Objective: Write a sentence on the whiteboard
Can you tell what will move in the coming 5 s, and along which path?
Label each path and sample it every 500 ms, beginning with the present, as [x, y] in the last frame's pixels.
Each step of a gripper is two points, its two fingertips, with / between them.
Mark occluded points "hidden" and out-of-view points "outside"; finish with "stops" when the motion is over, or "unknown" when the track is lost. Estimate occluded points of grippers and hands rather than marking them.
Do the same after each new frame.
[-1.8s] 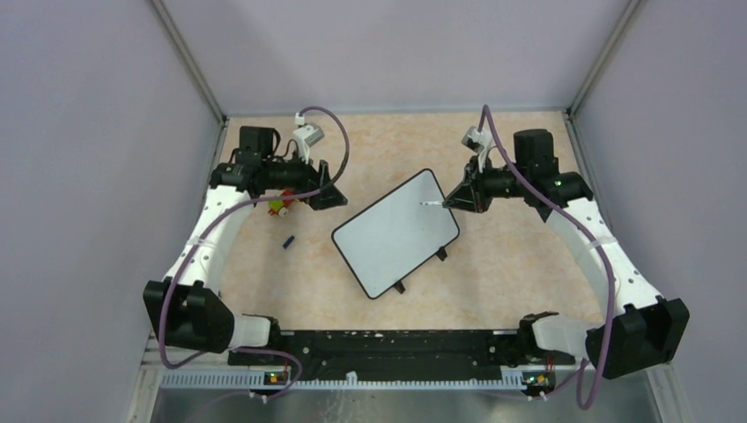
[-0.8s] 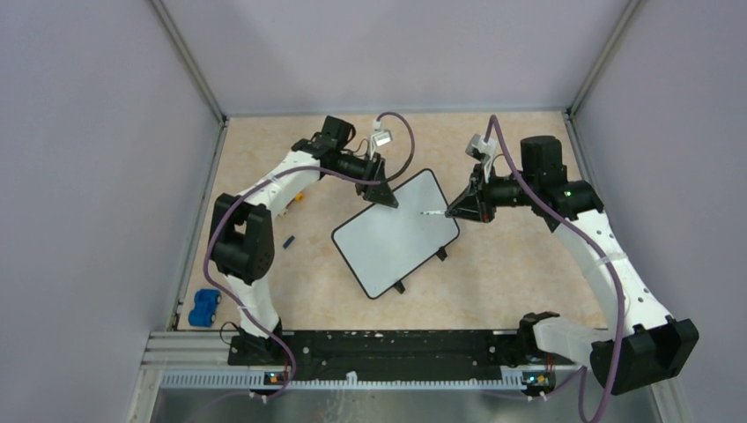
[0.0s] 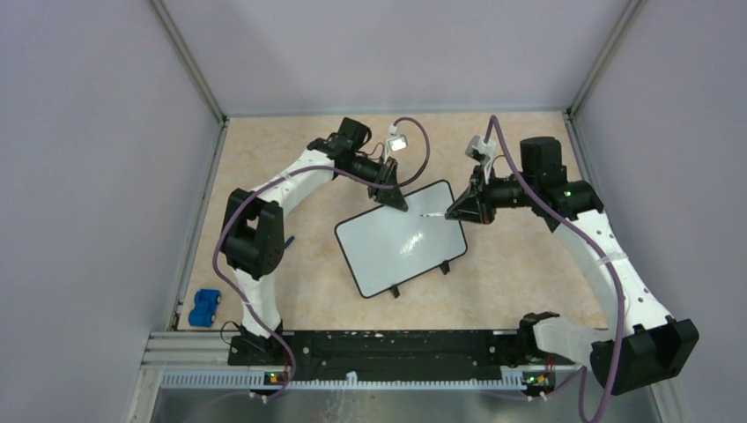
white marker with blue tip: [440, 215] [434, 224] [405, 233] [380, 238] [367, 236] [365, 237] [364, 234] [363, 232] stops
robot's left gripper: [407, 207]/[408, 208] [388, 186]/[395, 197] [326, 178]/[346, 188] [326, 195]/[344, 207] [339, 204]/[347, 210] [353, 213]/[356, 216] [365, 218]/[365, 219] stops
robot's right gripper: [445, 213]/[446, 212] [439, 222]/[440, 220] [414, 235]/[414, 233] [381, 240]/[381, 238] [367, 232]/[367, 231] [367, 236]/[367, 234] [365, 231]/[366, 229] [365, 229]/[365, 227] [362, 229]/[363, 228] stops

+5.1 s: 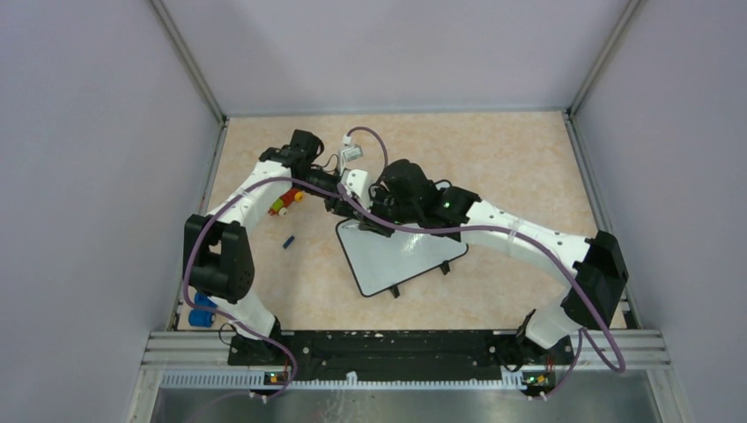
white marker with blue tip: [358, 228] [360, 236] [361, 241] [363, 243] [368, 242] [369, 241] [368, 236] [366, 233] [364, 235] [365, 237] [370, 239]
robot's right gripper: [359, 225]/[360, 223] [361, 234]/[362, 232] [363, 238]/[364, 237] [365, 242]/[365, 240] [372, 239]/[372, 237] [371, 241]/[372, 239] [372, 233]/[372, 231] [368, 230]/[368, 228] [367, 232]/[368, 230] [369, 234]/[369, 232] [374, 236]/[375, 234]

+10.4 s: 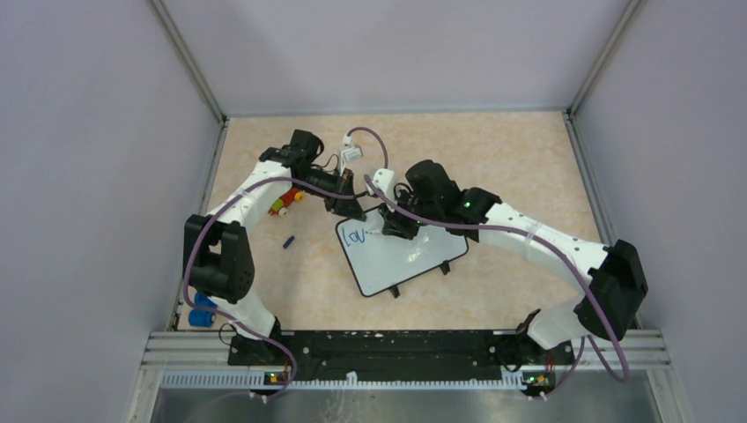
white marker with blue tip: [381, 231] [383, 230] [383, 226] [381, 224] [380, 227] [381, 234] [385, 233] [389, 231] [393, 226] [396, 219] [394, 219]
robot's right gripper: [384, 228]/[385, 227] [388, 227]/[389, 225] [388, 225]/[388, 224] [385, 221]/[386, 220] [383, 225]/[384, 223] [384, 234]/[385, 232] [390, 229]/[391, 227] [391, 234]/[391, 233] [397, 224]/[398, 222] [400, 216]/[401, 215] [398, 216]/[399, 215]

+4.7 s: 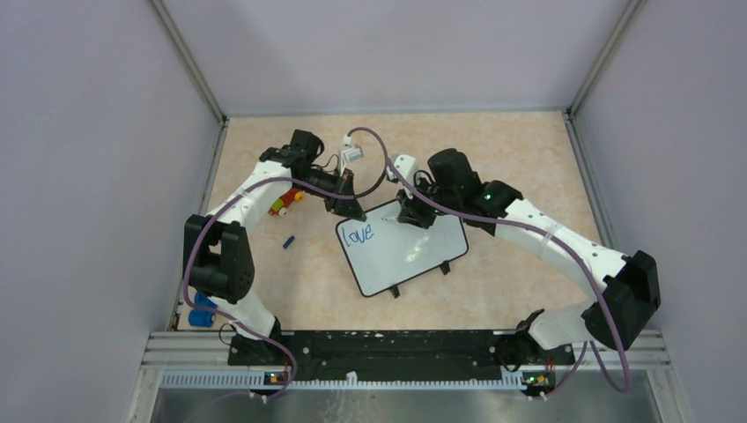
white marker with blue tip: [396, 219] [392, 219] [390, 220] [393, 228] [394, 233] [389, 232] [389, 229] [393, 226] [396, 224] stops
robot's right gripper: [399, 216]/[400, 215] [396, 215]/[397, 214] [393, 218]/[394, 216] [397, 227]/[398, 225] [396, 236]/[397, 234] [391, 230]/[392, 228] [393, 226]/[394, 224] [397, 224]/[397, 222] [400, 221]/[401, 219] stops

